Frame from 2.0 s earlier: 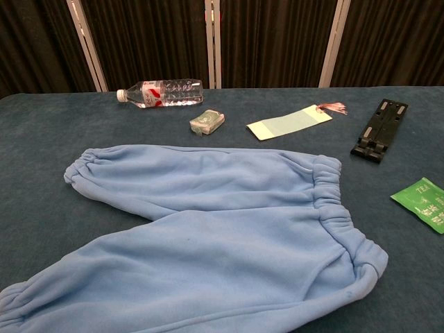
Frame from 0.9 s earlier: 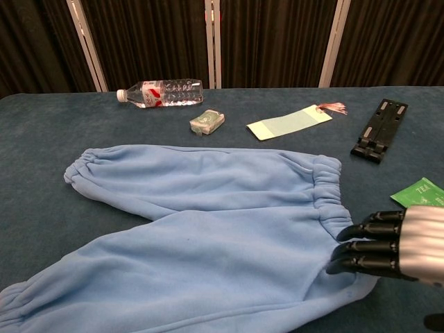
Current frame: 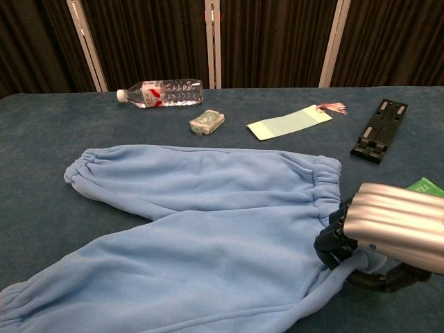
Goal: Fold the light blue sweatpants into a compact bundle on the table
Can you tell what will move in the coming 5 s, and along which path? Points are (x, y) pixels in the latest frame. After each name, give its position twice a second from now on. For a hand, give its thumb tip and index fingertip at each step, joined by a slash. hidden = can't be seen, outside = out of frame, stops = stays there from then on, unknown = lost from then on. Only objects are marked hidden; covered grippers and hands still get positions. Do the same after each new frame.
light blue sweatpants: (201, 243) (196, 241) (196, 241) (195, 240) (194, 238) (194, 225) (199, 192) (200, 173) (200, 173) (201, 176) (201, 177)
left robot hand: outside outside (0, 316)/(8, 289) (2, 332)/(32, 318) (16, 329)/(48, 303) (22, 264)/(43, 242) (38, 175)/(59, 158) (54, 147)/(71, 122) (63, 144)/(71, 119) (62, 137)/(75, 109) (16, 112)/(32, 77)
right robot hand: (346, 276)/(335, 268) (319, 250)/(310, 244) (314, 251)/(307, 246) (315, 248)/(308, 242) (317, 245)/(310, 239) (315, 223)/(308, 216) (306, 176)/(301, 164) (298, 153)/(295, 141) (294, 152)/(289, 134) (300, 156)/(275, 100) (327, 162)/(277, 91)

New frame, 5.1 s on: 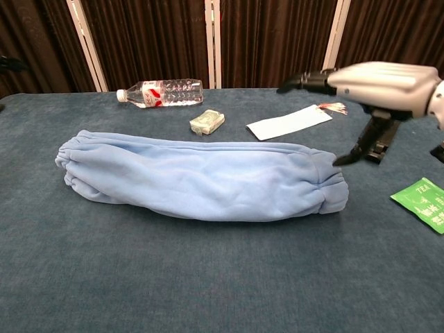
light blue sweatpants: (201, 177) (201, 177) (200, 176) (212, 181) (271, 195) (280, 200) (239, 197) (228, 191) (227, 189) (227, 189) (223, 191)
right robot hand: (334, 163)/(277, 91) (344, 216)/(270, 163) (320, 213)/(257, 182) (323, 201)/(278, 189) (389, 203)/(353, 199) (360, 199)/(328, 197) (248, 187)/(219, 187) (203, 172)/(162, 163) (213, 161)/(128, 102) (255, 99)/(214, 75) (234, 140)/(199, 133)

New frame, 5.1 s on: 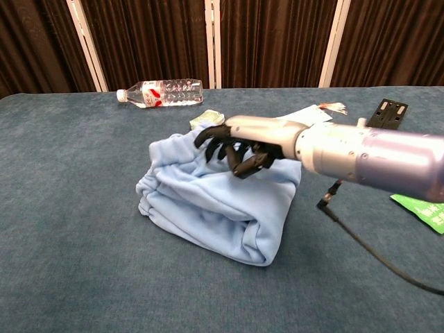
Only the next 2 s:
light blue sweatpants: (223, 191) (215, 192) (211, 194) (210, 192) (215, 190)
right robot hand: (230, 148)/(196, 145) (207, 175)/(171, 176) (200, 190)/(164, 188) (218, 176)/(171, 163) (259, 151)/(198, 126)

